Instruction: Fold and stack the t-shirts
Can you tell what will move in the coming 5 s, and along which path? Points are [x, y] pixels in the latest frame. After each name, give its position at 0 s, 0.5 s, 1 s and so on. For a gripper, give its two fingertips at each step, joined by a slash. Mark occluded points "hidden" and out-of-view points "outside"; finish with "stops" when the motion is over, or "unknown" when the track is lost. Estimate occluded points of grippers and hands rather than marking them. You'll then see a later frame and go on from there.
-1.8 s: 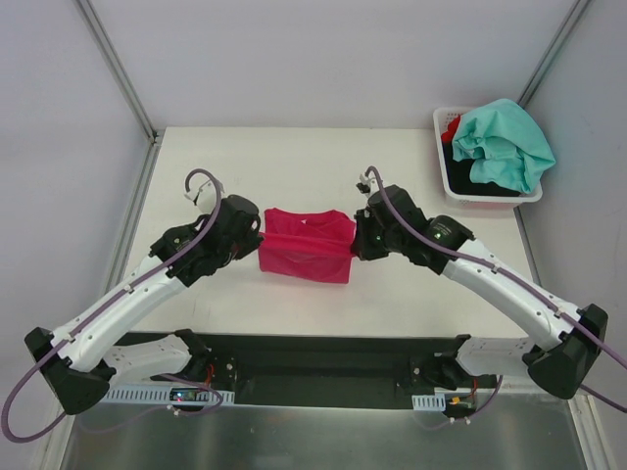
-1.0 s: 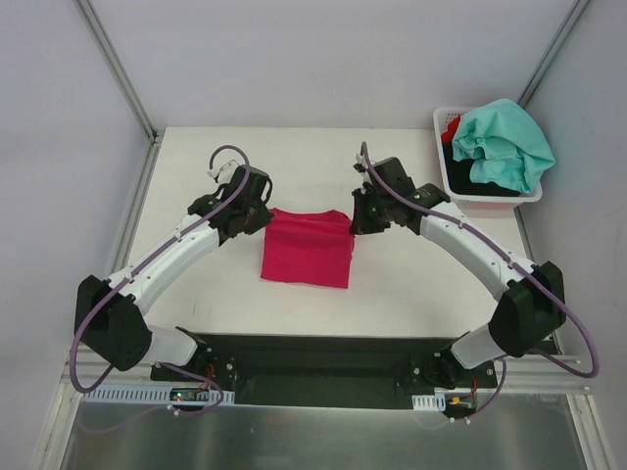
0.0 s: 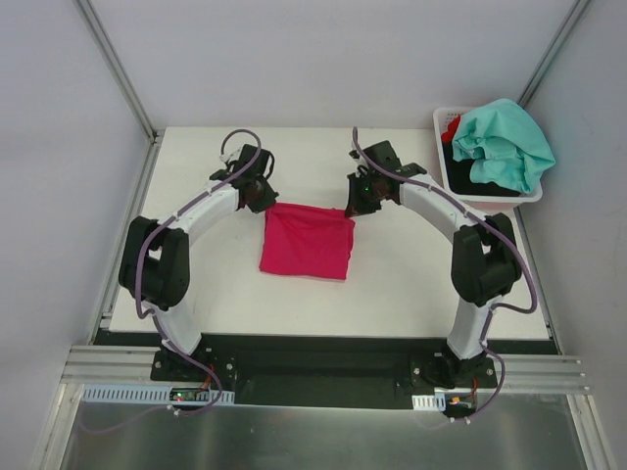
robot's left gripper: [270, 204]/[270, 203] [268, 204]/[268, 203] [247, 200]/[273, 184] [258, 169]/[285, 155] [296, 206]/[313, 190] [288, 211]/[305, 194] stops
robot's right gripper: [347, 215]/[347, 215] [345, 217]/[345, 217] [334, 200]/[353, 196] [325, 183]/[346, 178] [324, 209]/[345, 205] [317, 206]/[336, 203] [312, 204]/[323, 207] [320, 200]/[330, 206] [305, 208]/[314, 210] [305, 220]/[314, 224] [326, 195]/[334, 201]

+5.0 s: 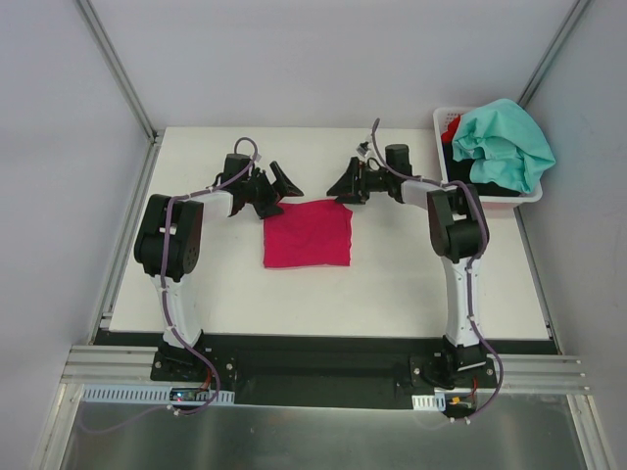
pink t-shirt: [307, 234] [307, 234] [307, 234] [307, 234] [307, 236] [309, 240] [310, 244] stops
robot's left gripper: [283, 209]/[302, 192] [281, 209]/[300, 192] [270, 191]/[290, 174] [278, 194]/[295, 176] [281, 202]/[296, 183] [270, 206]/[287, 187] [272, 177]/[293, 161] [295, 230]/[321, 219] [302, 246]/[333, 238] [290, 241]/[322, 236] [286, 247]/[318, 245]
robot's right gripper: [327, 194]/[335, 200] [329, 188]/[337, 196] [313, 210]/[322, 211] [311, 230]/[321, 233] [311, 255]/[323, 259] [318, 265]/[331, 267] [312, 238]/[327, 235] [357, 220]/[387, 219] [390, 222]/[426, 225] [394, 223]/[430, 227] [398, 225]/[434, 229]

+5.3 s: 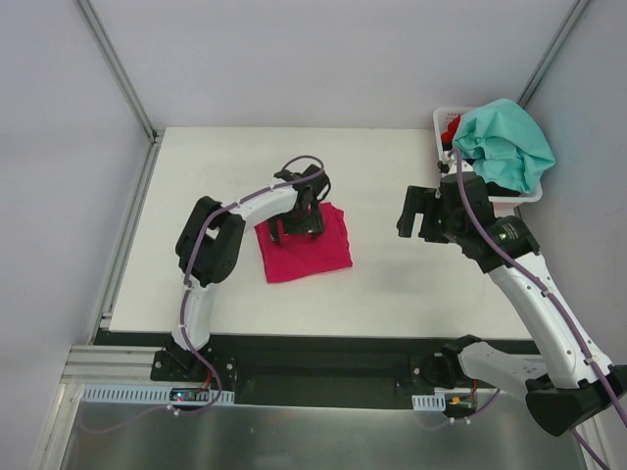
pink t-shirt: [303, 244] [284, 223] [266, 202] [259, 193] [259, 193] [259, 193] [258, 193] [258, 193] [254, 192] [244, 191] [244, 191]
robot's left gripper: [277, 243]/[308, 238] [257, 218]/[286, 210] [231, 189]/[259, 179] [228, 149]/[259, 137] [310, 208]/[338, 203] [314, 210]/[341, 204] [320, 201]/[346, 193] [313, 200]/[339, 192] [287, 203]/[314, 195] [267, 202]/[295, 193] [266, 183]/[294, 173]
robot's right gripper: [400, 224]/[436, 227] [401, 225]/[438, 228] [398, 229]/[434, 230] [399, 236]/[435, 237] [398, 239]/[434, 240] [401, 243]/[437, 244] [401, 245]/[437, 245] [400, 247]/[435, 248] [398, 248]/[433, 248] [394, 247]/[428, 247] [392, 249]/[427, 248]

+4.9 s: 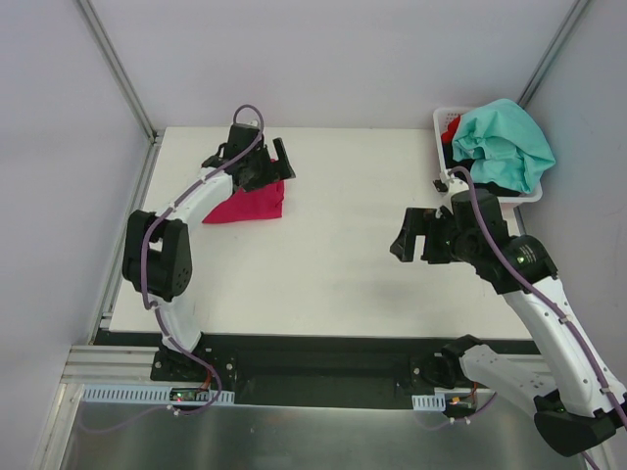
pink t-shirt: [244, 191] [244, 191] [244, 191] [244, 191] [244, 191] [244, 191] [244, 191] [224, 190] [205, 190] stops
robot's left gripper: [266, 185]/[294, 175] [268, 196]/[296, 186] [275, 204]/[301, 193] [276, 194]/[303, 184] [274, 199]/[303, 191] [293, 191]/[320, 183] [294, 193]/[320, 185] [264, 186]/[291, 175] [239, 187]/[265, 175] [210, 181]/[241, 168] [199, 236]/[230, 223]
robot's right gripper: [392, 248]/[427, 248] [393, 249]/[427, 249] [392, 250]/[427, 250] [389, 250]/[423, 249] [387, 252]/[421, 251] [387, 253]/[420, 253] [387, 254]/[421, 252] [387, 254]/[420, 252] [384, 255]/[417, 253] [377, 255]/[409, 254] [377, 256]/[409, 254]

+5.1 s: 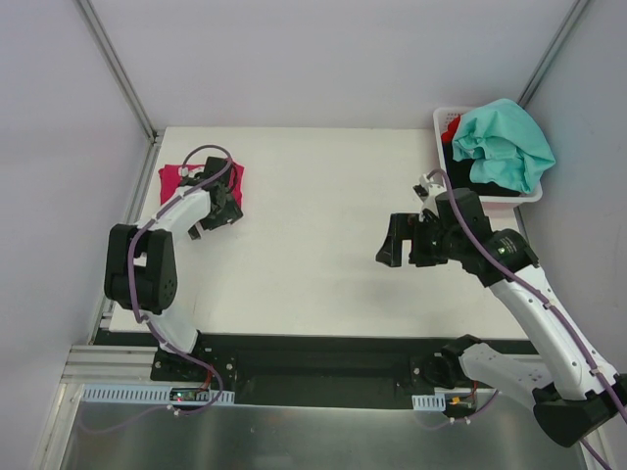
pink t-shirt: [202, 191] [202, 191] [201, 190] [201, 190] [201, 190] [201, 186] [203, 175] [205, 162] [203, 157] stops
robot's left gripper: [198, 235]/[229, 222] [201, 227]/[229, 214] [201, 223]/[228, 209] [189, 216]/[217, 199] [170, 238]/[197, 221] [165, 245]/[191, 228] [171, 230]/[196, 214] [175, 206]/[197, 188] [167, 204]/[188, 186] [225, 146]/[250, 127] [252, 169]/[273, 153]

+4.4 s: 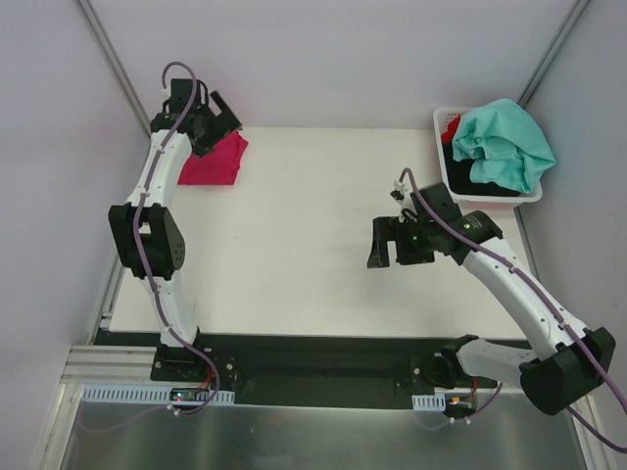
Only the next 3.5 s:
robot's left gripper: [213, 150]/[238, 129] [252, 173]/[273, 156] [252, 162]/[272, 146] [246, 154]/[267, 141] [237, 158]/[259, 144] [228, 159]/[251, 146] [223, 135]/[246, 121] [213, 212]/[247, 203]
robot's right gripper: [369, 264]/[400, 261] [375, 266]/[407, 263] [377, 268]/[409, 265] [380, 271]/[412, 267] [380, 270]/[413, 267] [380, 270]/[413, 267] [377, 264]/[409, 260] [380, 242]/[415, 239]

